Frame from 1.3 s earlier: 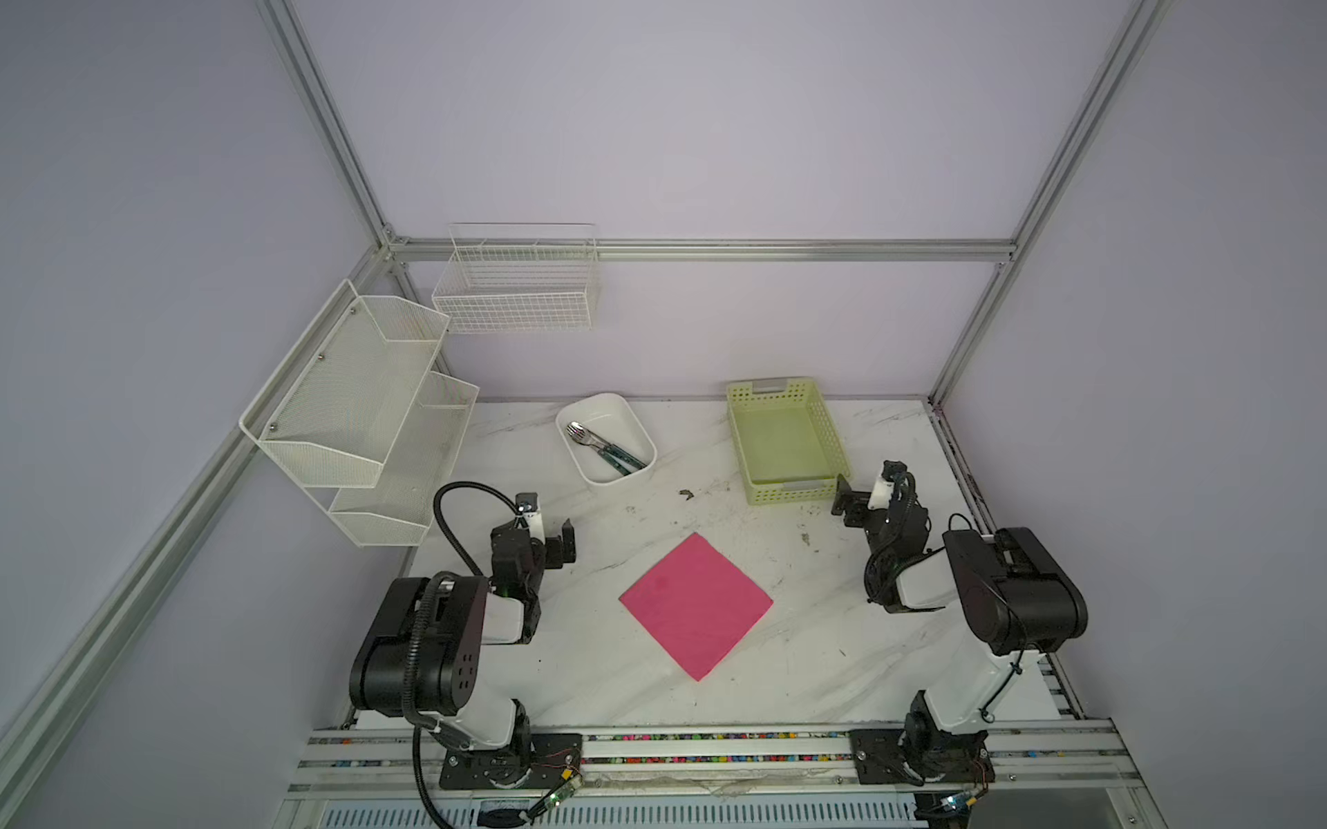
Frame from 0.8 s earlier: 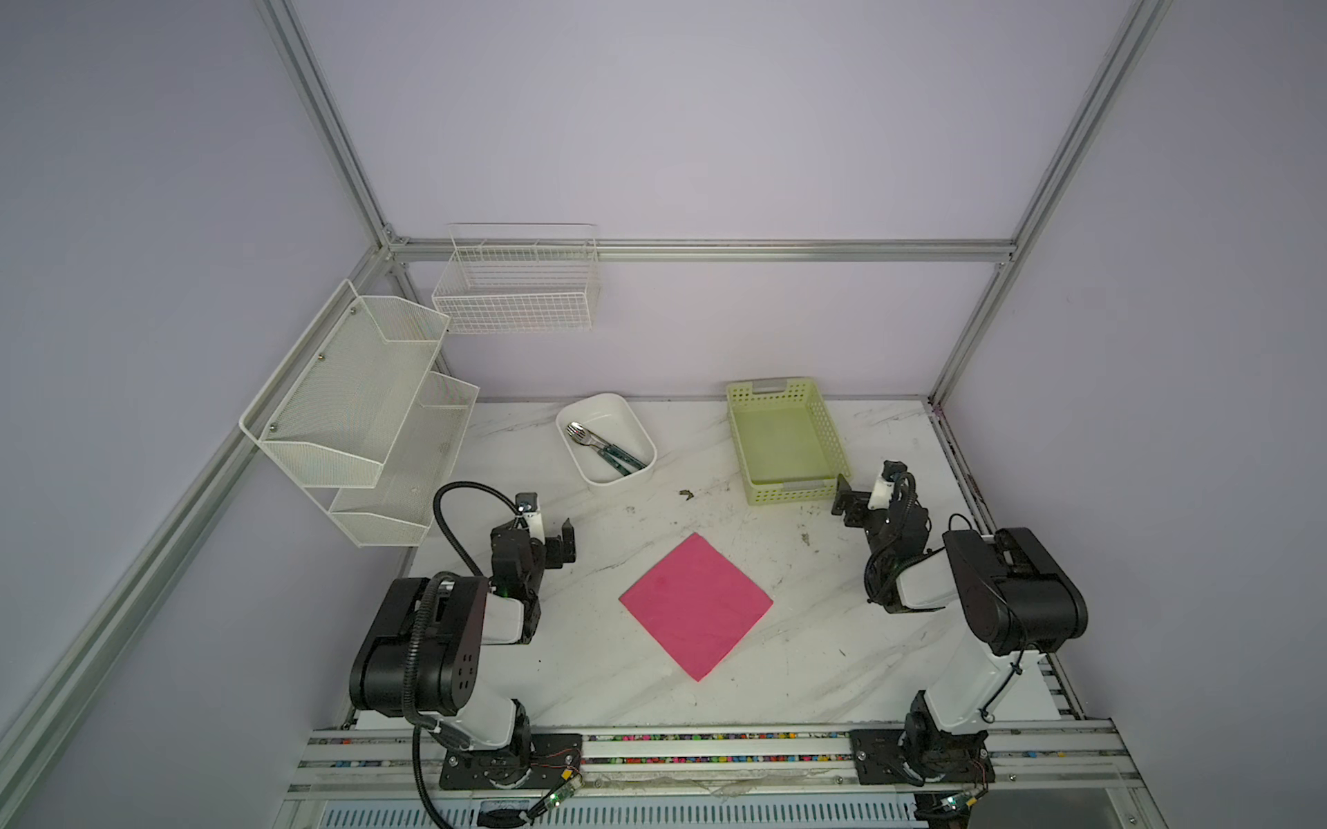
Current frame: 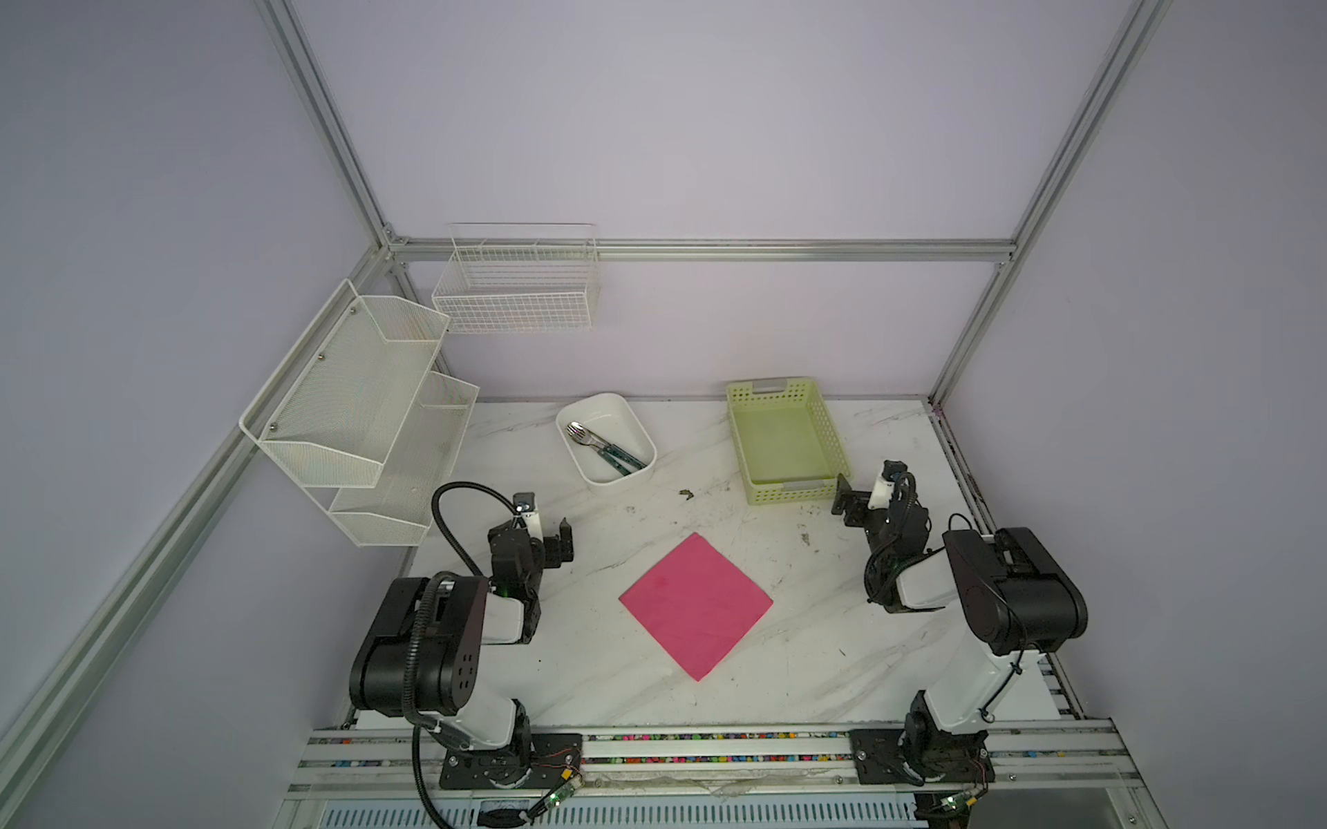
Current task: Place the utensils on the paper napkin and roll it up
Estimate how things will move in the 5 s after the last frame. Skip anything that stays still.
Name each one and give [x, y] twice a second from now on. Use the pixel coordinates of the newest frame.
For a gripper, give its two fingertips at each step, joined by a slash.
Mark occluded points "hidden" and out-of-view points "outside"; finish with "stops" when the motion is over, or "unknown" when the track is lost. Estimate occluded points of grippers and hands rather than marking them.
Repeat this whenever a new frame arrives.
teal-handled spoon: [603, 446] [603, 446] [603, 446] [603, 446] [615, 450] [627, 454] [639, 458] stops
teal-handled fork: [601, 450] [601, 450] [601, 450] [601, 450] [613, 454] [625, 458] [637, 462] stops
teal-handled knife: [612, 448] [612, 448] [612, 448] [612, 448] [623, 452] [635, 456] [647, 460] stops
white plastic tray: [608, 439] [608, 439] [608, 439] [608, 439] [619, 444] [631, 449] [643, 454] stops
robot's left gripper: [514, 522]/[563, 521] [493, 508]/[545, 501] [517, 474]/[562, 458] [548, 465]/[574, 456] [574, 473]/[579, 472] [597, 474]/[601, 474] [601, 475]/[616, 474] [613, 446]/[626, 443] [632, 464]/[639, 462] stops
robot's right gripper: [842, 476]/[888, 479] [850, 446]/[899, 451] [841, 419]/[882, 425] [806, 426]/[842, 429] [790, 433]/[826, 433] [781, 432]/[816, 433] [753, 440]/[786, 439] stops

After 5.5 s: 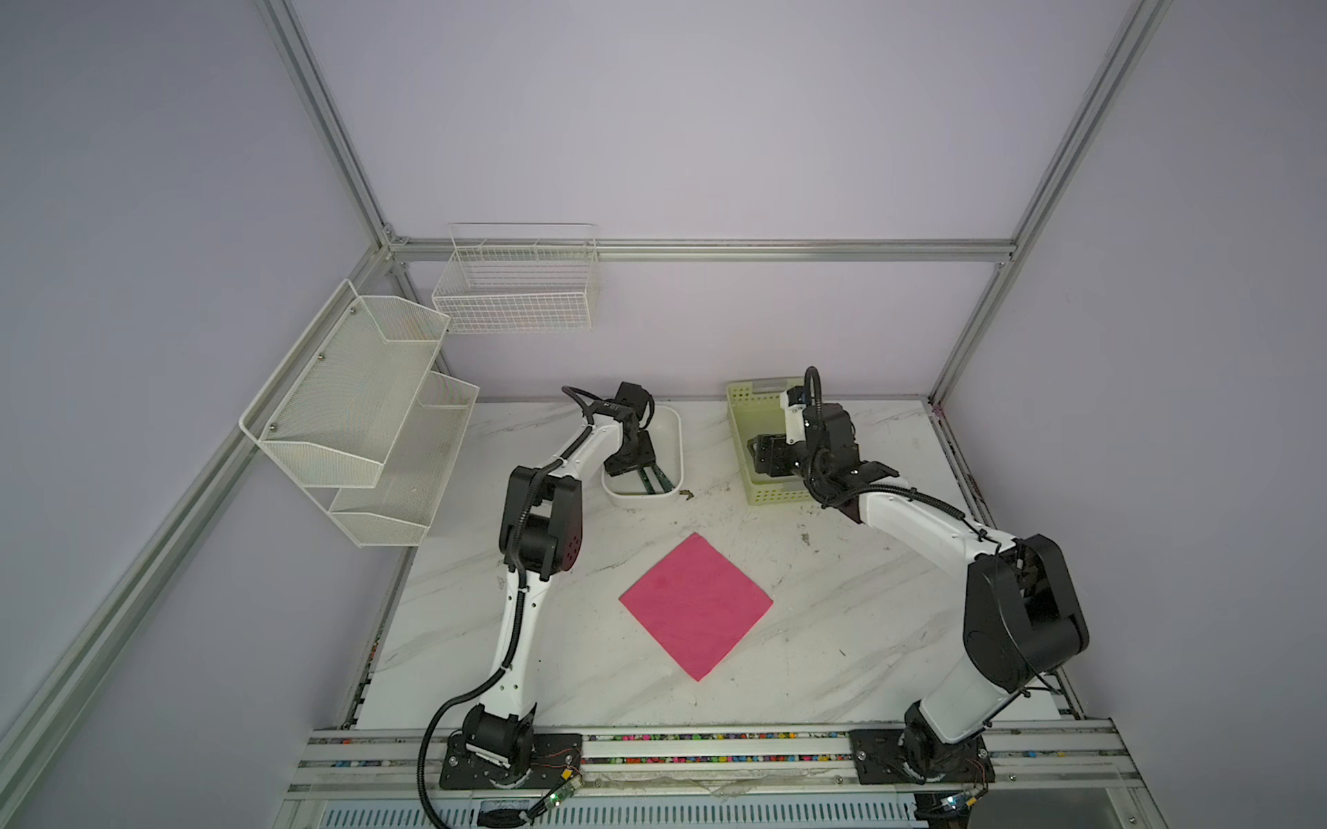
teal-handled spoon: [637, 460] [637, 460] [637, 460] [635, 460] [633, 460] [629, 459] [624, 458] [621, 457] [618, 451] [620, 438] [642, 413]
robot's left gripper: [625, 468]/[647, 462] [626, 468]/[647, 462] [630, 468]/[644, 464] [632, 465]/[643, 462] [631, 462]/[639, 460] [628, 460]/[632, 459] [622, 461]/[626, 461] [618, 456]/[622, 456] [616, 447]/[619, 447] [614, 433]/[617, 433] [640, 406]/[644, 406]
robot's right gripper: [748, 444]/[782, 441] [747, 444]/[780, 441] [747, 444]/[781, 441] [747, 444]/[781, 442] [747, 446]/[781, 443] [746, 447]/[781, 444] [746, 447]/[781, 444] [745, 448]/[779, 445] [745, 448]/[779, 445] [744, 448]/[778, 445] [724, 427]/[746, 429]

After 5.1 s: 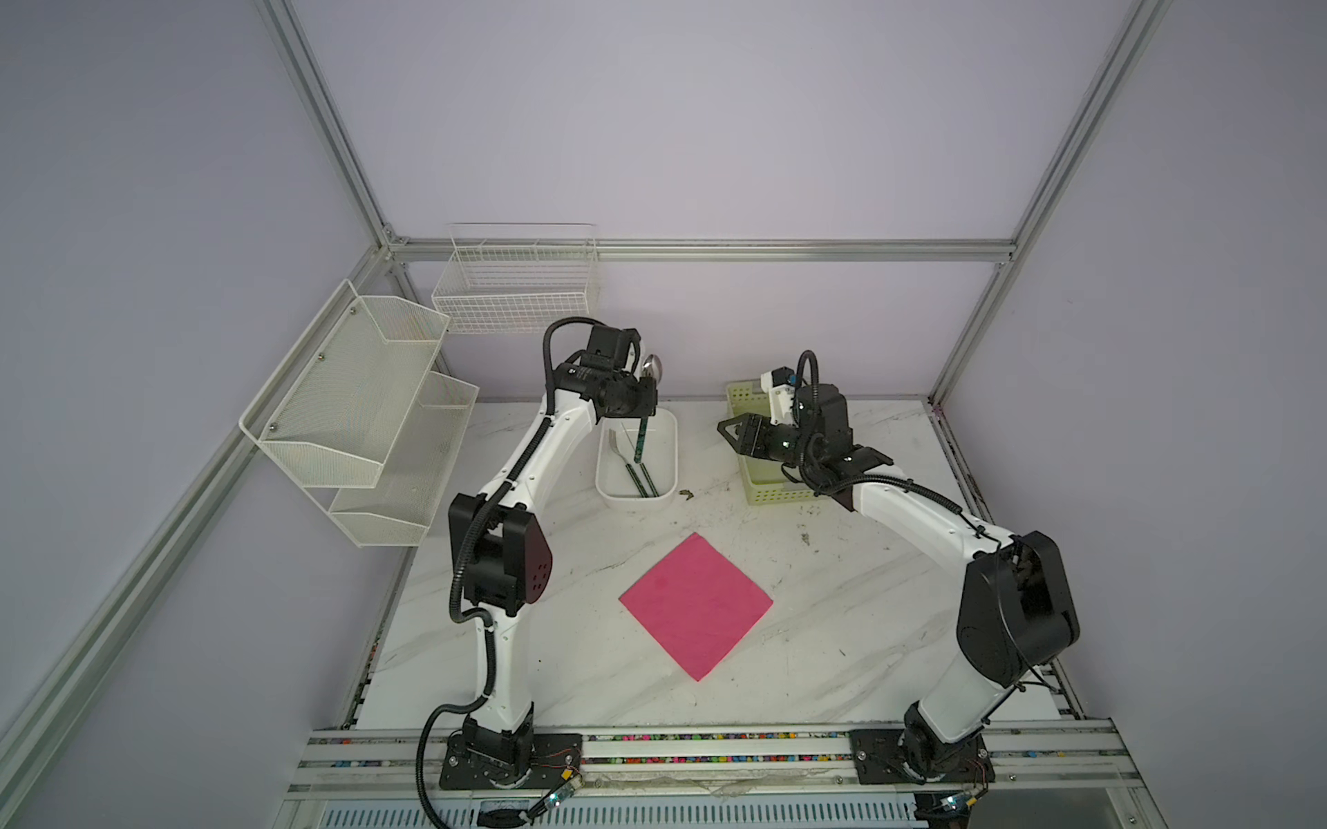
teal-handled spoon: [647, 408] [672, 412] [676, 417] [680, 414] [686, 419] [757, 392] [767, 393] [779, 390] [791, 384] [804, 378] [786, 388]
robot's left gripper: [649, 401]/[653, 401] [675, 406]/[679, 406] [681, 410]/[684, 410] [683, 408]/[687, 408] [673, 398]/[691, 399] [671, 456]/[689, 457] [714, 553]/[731, 557] [739, 600]/[756, 605] [751, 607]/[767, 612] [754, 541]/[772, 547] [726, 438]/[745, 453]
robot's right gripper: [717, 427]/[733, 430] [680, 433]/[689, 439] [672, 434]/[678, 440] [671, 429]/[673, 431] [678, 434]/[680, 436] [745, 408]/[748, 410] [756, 410]/[758, 412] [780, 396]/[783, 398] [791, 391]/[794, 393] [794, 395]/[796, 396] [788, 414]/[790, 412]

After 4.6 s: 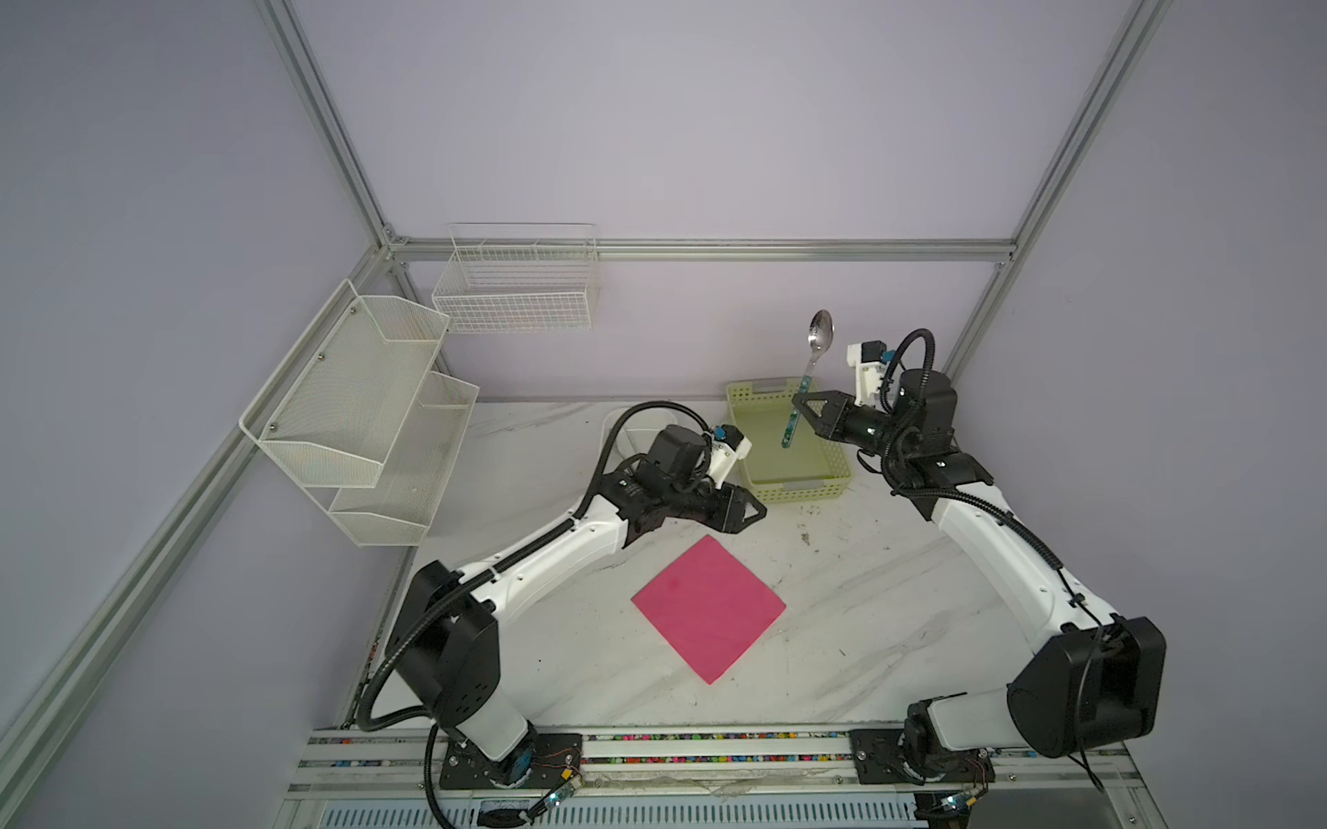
teal-handled spoon: [807, 377] [780, 391] [754, 404] [738, 412] [737, 411] [732, 409] [713, 388] stops
robot's left gripper: [747, 505]/[765, 512] [726, 436]/[743, 454] [734, 442]/[741, 468] [736, 459]/[738, 470] [737, 467]/[738, 471] [733, 466]/[734, 469] [705, 442]/[707, 443] stops
robot's right gripper: [795, 398]/[798, 398] [783, 422]/[784, 419] [732, 454]/[730, 449] [733, 438]/[732, 434] [730, 441]/[729, 436] [728, 421]/[731, 405] [739, 398]/[758, 394] [712, 406]/[730, 408] [702, 398]/[716, 400] stops

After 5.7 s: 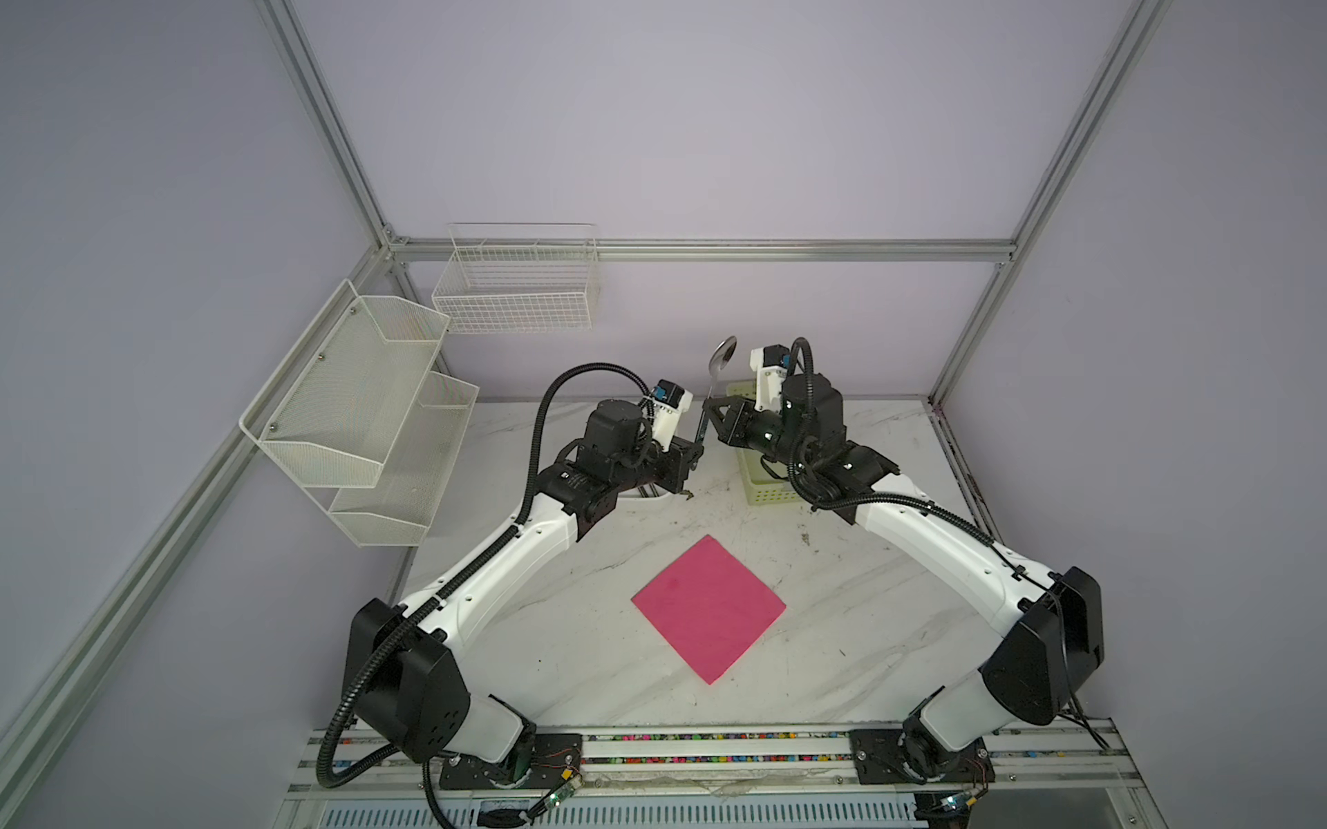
teal-handled spoon: [711, 396] [712, 416] [702, 471] [690, 539] [689, 580] [690, 590] [690, 597] stops
robot's left gripper: [699, 448]/[701, 449] [692, 443]/[702, 447] [651, 427]/[662, 431] [632, 439]/[645, 444] stops
robot's right gripper: [703, 404]/[708, 406] [706, 417]/[711, 418] [703, 469]/[708, 470] [684, 539]/[689, 540] [688, 571]/[694, 572] [689, 581]/[694, 582] stops

